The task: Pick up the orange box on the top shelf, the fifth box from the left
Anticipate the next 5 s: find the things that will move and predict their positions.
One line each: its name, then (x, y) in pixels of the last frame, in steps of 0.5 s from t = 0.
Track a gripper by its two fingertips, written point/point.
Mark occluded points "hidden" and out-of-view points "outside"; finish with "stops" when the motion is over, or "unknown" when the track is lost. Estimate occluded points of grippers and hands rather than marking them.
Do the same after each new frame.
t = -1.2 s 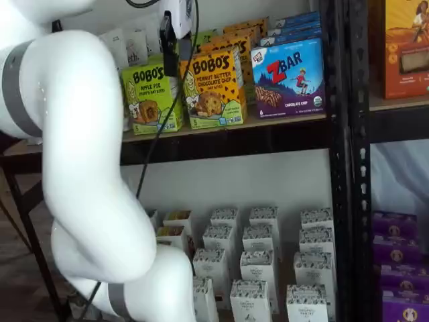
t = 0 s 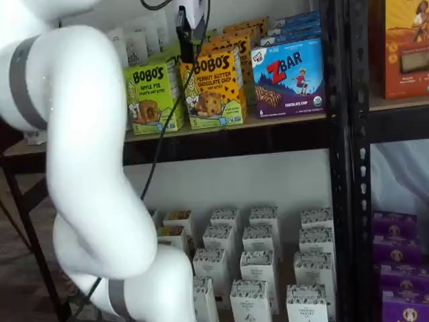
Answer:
gripper: (190, 60)/(200, 38) (201, 59)/(210, 40) (208, 65)/(216, 45) (212, 70)/(220, 51) (213, 71)/(221, 55) (213, 72)/(220, 57) (214, 72)/(219, 61) (214, 71)/(218, 61) (214, 71)/(218, 61) (214, 71)/(217, 64) (214, 70)/(216, 66)

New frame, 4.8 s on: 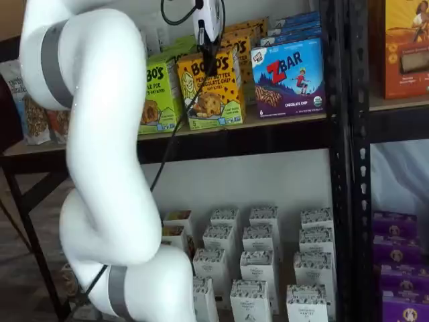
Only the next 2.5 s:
orange Bobo's peanut butter chocolate chip box: (212, 89) (210, 88) (204, 86) (197, 84) (186, 83) (184, 83)
gripper: (214, 70)/(216, 66) (213, 69)/(215, 65) (207, 66)/(209, 62) (198, 64)/(200, 60) (186, 59)/(189, 55) (184, 61)/(187, 57)

